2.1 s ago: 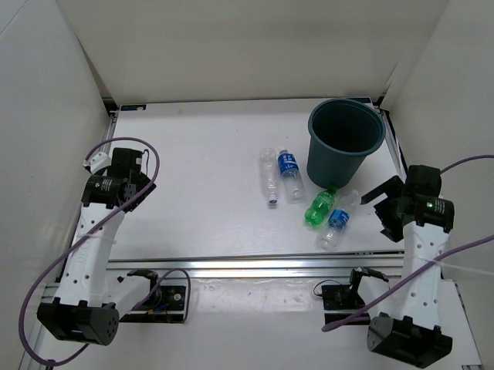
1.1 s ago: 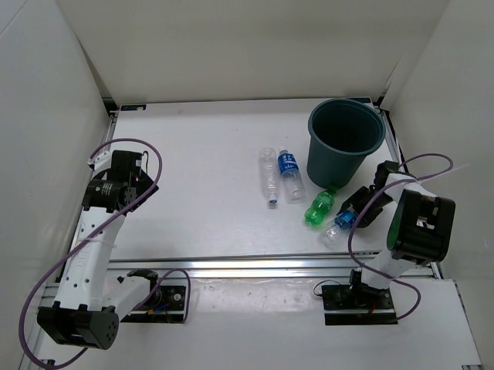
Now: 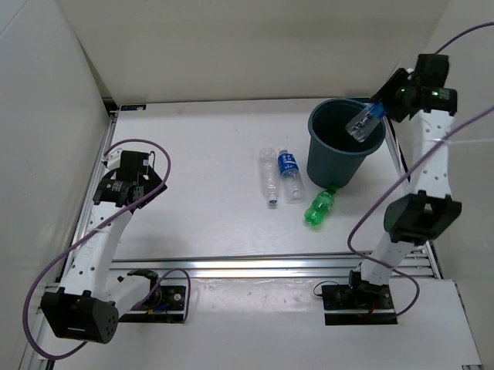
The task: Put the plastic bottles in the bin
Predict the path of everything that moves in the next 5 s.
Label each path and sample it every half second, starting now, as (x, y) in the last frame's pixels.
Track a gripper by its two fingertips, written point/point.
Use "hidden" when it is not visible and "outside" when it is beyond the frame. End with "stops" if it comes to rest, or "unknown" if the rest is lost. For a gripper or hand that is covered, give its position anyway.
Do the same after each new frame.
clear bottle with blue label: (370, 118) (346, 129) (341, 154) hidden hidden hidden hidden (333, 136) hidden hidden hidden
green bottle: (320, 206) (320, 206) (320, 206) (319, 205) (320, 203) (329, 161) (332, 100) (323, 127) stops
dark teal bin: (343, 143) (343, 143) (343, 143) (337, 129) (332, 117) stops
robot's left gripper: (134, 206)/(157, 189) (136, 207)/(159, 191) (137, 209)/(160, 192) (139, 214)/(162, 198) (136, 216)/(159, 200) (135, 218)/(158, 202) (135, 215)/(159, 200) (141, 205)/(164, 189) (187, 154)/(208, 142) (251, 156)/(270, 151) (257, 166)/(274, 161)
robot's right gripper: (371, 99)/(383, 111) (351, 92)/(374, 108) (327, 182)/(352, 194) (314, 187)/(337, 198) (313, 199)/(326, 206) (329, 143)/(343, 152) (322, 80)/(343, 93) (362, 77)/(384, 94) (345, 113)/(364, 130) (358, 118)/(377, 137) (359, 125)/(378, 145)

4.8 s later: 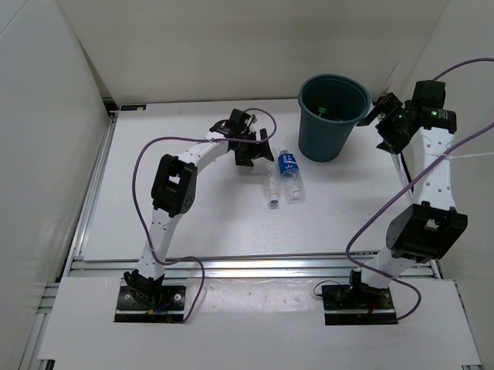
clear unlabelled bottle: (271, 177) (269, 178) (270, 96) (286, 43) (314, 60) (336, 114) stops
robot's left gripper: (254, 165)/(273, 160) (259, 165)/(272, 161) (254, 77)/(268, 72) (267, 29)/(284, 26) (297, 48)/(314, 47) (267, 53)/(293, 51) (266, 121)/(281, 117) (279, 145)/(292, 136) (278, 160)/(293, 153) (281, 170)/(295, 163) (288, 167)/(297, 161)
robot's right gripper: (359, 125)/(378, 145) (359, 131)/(377, 151) (356, 139)/(372, 161) (358, 147)/(375, 169) (358, 160)/(377, 181) (351, 159)/(369, 179) (350, 148)/(366, 169) (355, 142)/(372, 163) (357, 141)/(375, 161) (359, 137)/(377, 157) (360, 137)/(378, 157)

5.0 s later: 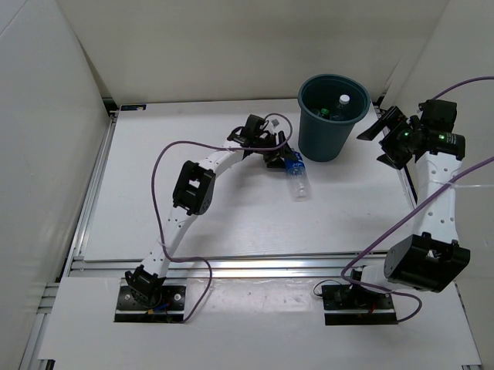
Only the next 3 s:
clear bottle with blue label: (296, 173) (285, 165) (279, 68) (307, 75) (331, 93) (334, 101) (328, 104)
robot's left gripper: (288, 167)/(298, 161) (275, 171)/(283, 165) (264, 71)/(275, 68) (296, 61)/(310, 63) (281, 81)/(304, 85) (202, 104)/(233, 108) (108, 184)/(136, 166)
robot's right gripper: (360, 137)/(378, 157) (355, 140)/(372, 160) (354, 139)/(371, 160) (346, 131)/(357, 153) (347, 126)/(356, 147) (349, 127)/(357, 150) (353, 129)/(364, 151)

